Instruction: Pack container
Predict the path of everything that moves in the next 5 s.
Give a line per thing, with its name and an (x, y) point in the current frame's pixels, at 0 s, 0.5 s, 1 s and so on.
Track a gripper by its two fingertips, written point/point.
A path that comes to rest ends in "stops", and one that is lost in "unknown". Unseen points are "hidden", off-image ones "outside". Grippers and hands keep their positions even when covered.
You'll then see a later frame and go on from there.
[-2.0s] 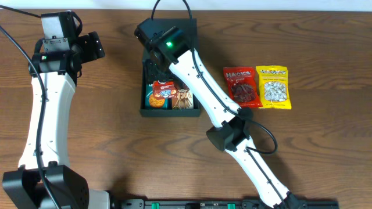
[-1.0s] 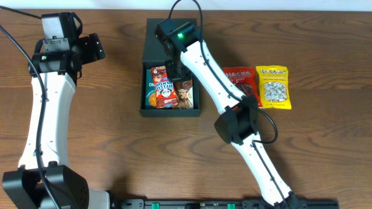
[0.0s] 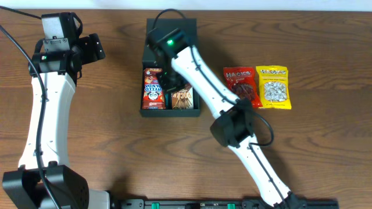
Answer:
red Hacks candy bag: (242, 88) (242, 88) (242, 88) (239, 86) (232, 84) (214, 84) (195, 84) (181, 85) stops
yellow Hacks candy bag: (274, 87) (274, 87) (274, 87) (274, 87) (274, 87) (274, 87) (274, 87) (274, 87) (274, 87) (273, 86) (268, 80)
robot's left gripper: (64, 53)/(95, 45) (65, 54)/(95, 45) (66, 58)/(96, 50) (66, 61)/(96, 52) (66, 61)/(96, 52) (68, 62)/(97, 53) (68, 62)/(97, 52) (68, 61)/(97, 52) (68, 62)/(97, 52) stops
robot's right gripper: (175, 91)/(175, 91) (260, 37)/(264, 37) (249, 70)/(259, 70) (246, 80)/(247, 80) (237, 70)/(237, 70) (198, 53)/(198, 54) (185, 71)/(185, 71) (175, 74)/(198, 79) (229, 30)/(259, 34) (285, 69)/(305, 75) (276, 80)/(291, 86)

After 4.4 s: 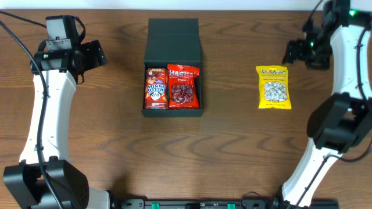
yellow Hacks candy bag: (274, 87) (269, 81) (263, 75) (255, 71) (231, 77) (207, 83) (188, 88) (188, 88) (187, 88) (185, 88) (184, 87)
robot's right gripper: (283, 62)/(306, 67) (279, 77)/(295, 83) (277, 81)/(278, 81) (249, 52)/(249, 52) (197, 50)/(197, 50) (191, 78)/(192, 78) (175, 61)/(195, 75) (200, 77)/(207, 77) (201, 91)/(201, 91) (188, 96)/(188, 96) (185, 96)/(185, 96)

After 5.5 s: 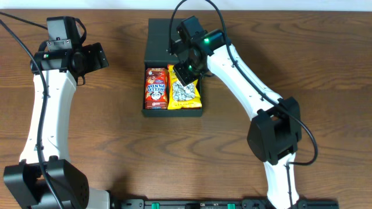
red Hello Panda box: (156, 88) (156, 88) (156, 88) (156, 88) (158, 89) (162, 91) (167, 92) stops
yellow Hacks candy bag: (184, 87) (184, 87) (184, 87) (184, 87) (186, 87) (190, 88) (195, 89) stops
dark box with hinged lid: (173, 69) (173, 69) (173, 69) (173, 69) (174, 69) (178, 70) (182, 71) stops
robot's left gripper: (70, 67)/(99, 57) (70, 67)/(99, 57) (83, 57)/(103, 50) (125, 75)/(126, 74) (145, 78)/(145, 78) (151, 81)/(152, 81) (154, 83)/(154, 82) (153, 81)/(153, 81) (129, 48)/(129, 47) (147, 61)/(148, 61) (155, 62)/(155, 61)
robot's right gripper: (182, 79)/(182, 79) (188, 83)/(188, 83) (195, 58)/(195, 58) (219, 57)/(219, 57) (203, 86)/(203, 86) (209, 87)/(209, 87) (212, 89)/(212, 89) (214, 88)/(214, 88) (230, 45)/(230, 45) (216, 61)/(216, 61) (204, 64)/(204, 64)

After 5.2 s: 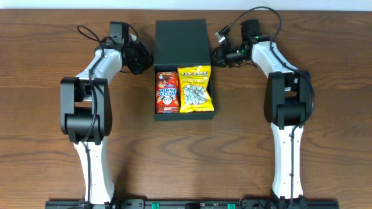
dark box with hinged lid: (183, 70) (183, 60) (185, 60) (186, 59) (185, 70) (184, 86) (184, 98) stops
robot's left gripper: (155, 60)/(156, 60) (156, 52)/(157, 52) (160, 42)/(160, 42) (162, 33)/(162, 33) (163, 36)/(163, 35) (159, 47)/(159, 47) (145, 51)/(146, 51) (158, 57)/(159, 57) (163, 57)/(164, 57) (172, 79)/(173, 79) (178, 88)/(178, 88)
robot's right gripper: (202, 60)/(202, 60) (200, 54)/(200, 54) (205, 48)/(205, 48) (206, 28)/(206, 28) (203, 25)/(203, 25) (195, 28)/(195, 28) (223, 27)/(223, 27) (228, 28)/(228, 28) (250, 11)/(250, 11) (224, 46)/(224, 46) (227, 80)/(227, 80)

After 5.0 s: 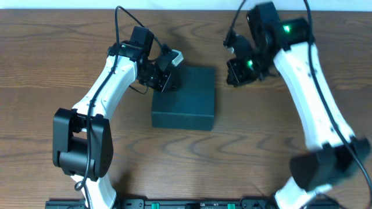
robot's left gripper: (178, 88)/(178, 88) (185, 94)/(185, 94) (187, 97)/(187, 97) (188, 98)/(189, 98) (186, 97)/(187, 97) (136, 51)/(142, 53) (104, 39)/(132, 42) (100, 43)/(129, 46) (55, 61)/(96, 64) (68, 119)/(105, 118) (84, 136)/(113, 130)
robot's right gripper: (228, 82)/(228, 82) (213, 130)/(213, 130) (197, 130)/(197, 130) (193, 125)/(193, 125) (198, 110)/(198, 110) (247, 88)/(276, 91) (249, 91)/(282, 94) stops

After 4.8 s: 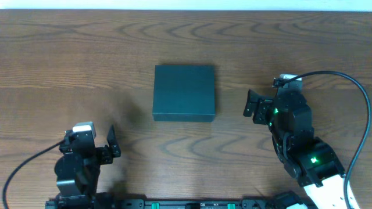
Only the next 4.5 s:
robot's left gripper: (80, 130)/(112, 126) (85, 138)/(114, 132) stops
robot's right gripper: (249, 91)/(282, 94) (249, 91)/(283, 94) (249, 91)/(283, 94) (249, 91)/(283, 94) (273, 103)/(310, 107) (265, 127)/(297, 130) (255, 133)/(285, 134) stops

